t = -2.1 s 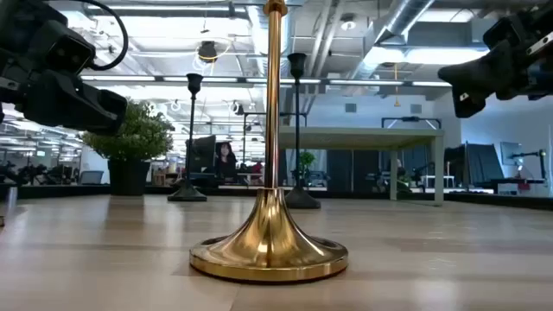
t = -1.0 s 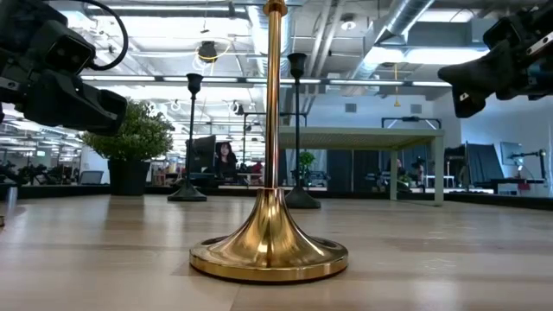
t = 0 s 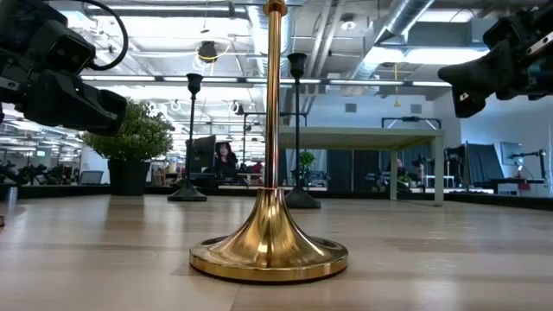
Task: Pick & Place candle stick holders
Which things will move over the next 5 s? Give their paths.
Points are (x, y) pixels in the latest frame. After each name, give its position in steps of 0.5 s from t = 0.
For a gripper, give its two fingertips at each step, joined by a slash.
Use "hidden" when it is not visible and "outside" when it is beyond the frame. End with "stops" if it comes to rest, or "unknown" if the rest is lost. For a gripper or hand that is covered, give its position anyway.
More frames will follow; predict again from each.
robot's left gripper: (106, 128)/(105, 128) (106, 127)/(105, 127) (109, 121)/(108, 121) (116, 105)/(116, 104) (119, 99)/(118, 99) (150, 112)/(150, 112) (157, 90)/(157, 90) (159, 95)/(159, 95) (160, 107)/(161, 107) (163, 124)/(168, 128) (172, 147)/(182, 149)
robot's right gripper: (439, 76)/(439, 76) (439, 76)/(439, 76) (439, 76)/(439, 76) (439, 76)/(439, 76) (439, 76)/(439, 76) (436, 77)/(436, 77) (437, 72)/(437, 72) (423, 72)/(423, 72) (420, 76)/(420, 76) (419, 68)/(419, 68) (419, 65)/(419, 65)

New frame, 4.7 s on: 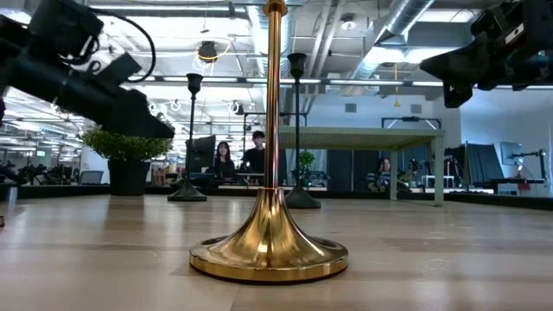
black candlestick holder: (189, 138) (189, 138) (189, 138) (189, 138) (189, 138) (199, 124) (222, 63) (252, 25) (292, 18) (305, 17) (310, 17)
robot's left gripper: (164, 131)/(172, 137) (180, 147)/(190, 148) (186, 155)/(196, 155) (189, 159)/(198, 159) (194, 157)/(194, 157) (207, 139)/(207, 139) (229, 82)/(229, 82) (259, 36)/(259, 36) (300, 31)/(300, 30) (316, 25)/(316, 25) (317, 20)/(317, 19)
robot's right gripper: (419, 65)/(419, 65) (419, 65)/(419, 65) (419, 62)/(419, 62) (419, 62)/(419, 62) (419, 60)/(419, 60) (419, 63)/(419, 63) (416, 67)/(416, 67) (411, 19)/(411, 19) outside outside outside

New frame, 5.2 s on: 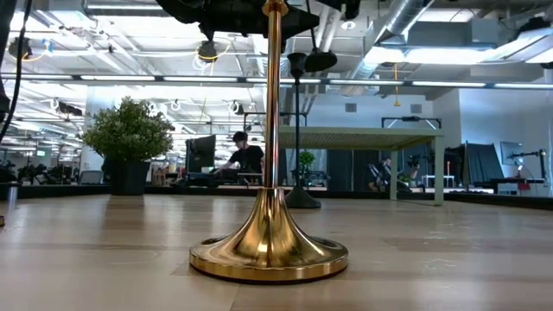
black candlestick holder: (312, 17) (313, 17) (324, 20) (338, 37) (340, 66) (340, 84) (341, 86) (342, 85) stops
robot's left gripper: (317, 20)/(317, 20) (317, 21)/(316, 21) (309, 21)/(309, 17) (277, 13)/(276, 7) (257, 24)/(256, 18) (256, 23)/(255, 18) (256, 23)/(255, 18) (256, 24)/(255, 19) (256, 24)/(255, 19) (256, 25)/(255, 20) (250, 43)/(249, 41)
robot's right gripper: outside outside outside (340, 21)/(340, 21) (332, 57)/(332, 57) (333, 72)/(333, 72) (333, 77)/(333, 77) (328, 83)/(332, 86) (332, 72)/(341, 80) (365, 45)/(373, 55) (408, 39)/(408, 42)

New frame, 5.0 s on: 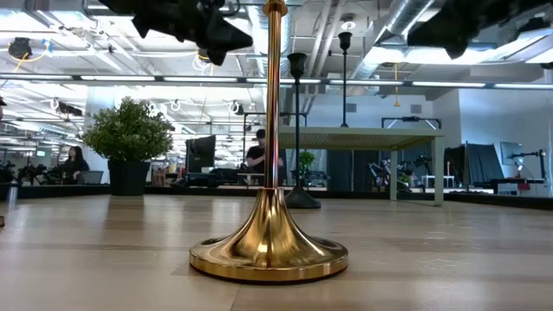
robot's left gripper: (250, 43)/(249, 41) (232, 46)/(232, 46) (221, 51)/(221, 51) (242, 69)/(242, 69) (253, 67)/(251, 66) (268, 96)/(258, 91) (291, 105)/(285, 100) (289, 121)/(287, 116) (294, 136)/(295, 133) (307, 121)/(308, 116) (307, 120)/(308, 118)
robot's right gripper: (408, 39)/(408, 42) (433, 28)/(433, 28) (436, 31)/(436, 31) (440, 41)/(440, 41) stops

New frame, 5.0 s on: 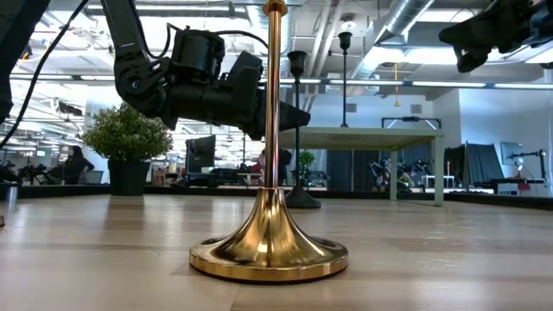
black candlestick holder: (299, 130) (299, 130) (288, 95) (276, 44) (284, 36) (296, 76) (302, 86) stops
robot's left gripper: (307, 120)/(308, 118) (307, 121)/(307, 121) (306, 107)/(306, 106) (270, 13)/(270, 13) (293, 37)/(293, 36) (300, 68)/(300, 68) (306, 81)/(306, 81) (309, 81)/(309, 81) (308, 87)/(308, 86) (308, 96)/(310, 94) (306, 95)/(313, 90)

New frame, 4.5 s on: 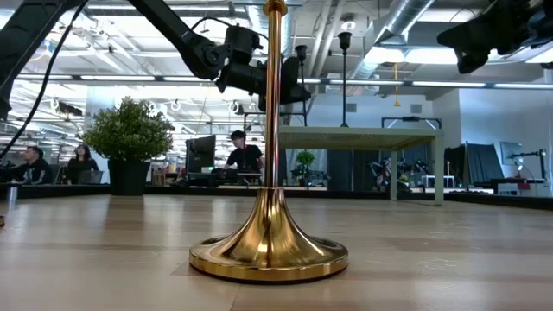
robot's left gripper: (308, 96)/(310, 94) (306, 95)/(313, 90) (302, 95)/(313, 89) (293, 76)/(303, 68) (264, 56)/(270, 48) (271, 43)/(272, 43) (275, 22)/(275, 22) (232, 52)/(232, 52) (212, 57)/(212, 57) (214, 55)/(213, 55) (217, 63)/(217, 63)
robot's right gripper: (438, 41)/(438, 41) (439, 40)/(439, 40) (439, 44)/(439, 44) (440, 44)/(440, 44) (440, 44)/(440, 44) (440, 44)/(440, 44) (441, 40)/(441, 40) (451, 37)/(451, 37) (451, 18)/(451, 18) outside outside

